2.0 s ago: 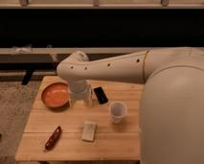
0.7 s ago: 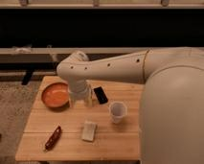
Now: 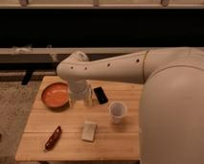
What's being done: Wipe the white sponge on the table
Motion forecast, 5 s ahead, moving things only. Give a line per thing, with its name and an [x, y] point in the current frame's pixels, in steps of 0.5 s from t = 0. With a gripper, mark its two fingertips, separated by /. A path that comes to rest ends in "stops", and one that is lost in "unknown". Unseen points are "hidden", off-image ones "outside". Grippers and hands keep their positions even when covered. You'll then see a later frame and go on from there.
robot's right gripper: [71, 109]/[91, 107] [71, 109]/[91, 107] [71, 109]/[91, 107] [71, 109]/[91, 107] [71, 109]/[91, 107] [71, 109]/[91, 107] [71, 109]/[91, 107] [80, 114]/[100, 112] [80, 122]/[99, 122] [77, 124]/[95, 125] [80, 126]/[98, 128]

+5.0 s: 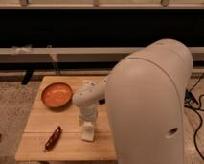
robot's right gripper: [80, 126]/[98, 128] [80, 127]/[98, 129] [81, 127]/[98, 129] [82, 128]/[97, 129] [87, 129]/[93, 129] [90, 124]/[91, 125] [87, 120]/[88, 120] [80, 119]/[81, 119] [72, 124]/[73, 124] [79, 129]/[81, 129] [90, 124]/[91, 125]

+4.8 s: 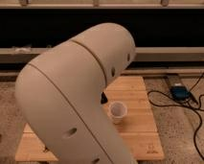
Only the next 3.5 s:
robot's right gripper: [88, 127]/[89, 127] [89, 121]/[90, 121] [76, 119]/[78, 119] [68, 125]/[69, 125] [81, 128]/[83, 128] [92, 122]/[94, 123] [76, 116]/[91, 117] [67, 118]/[88, 118]

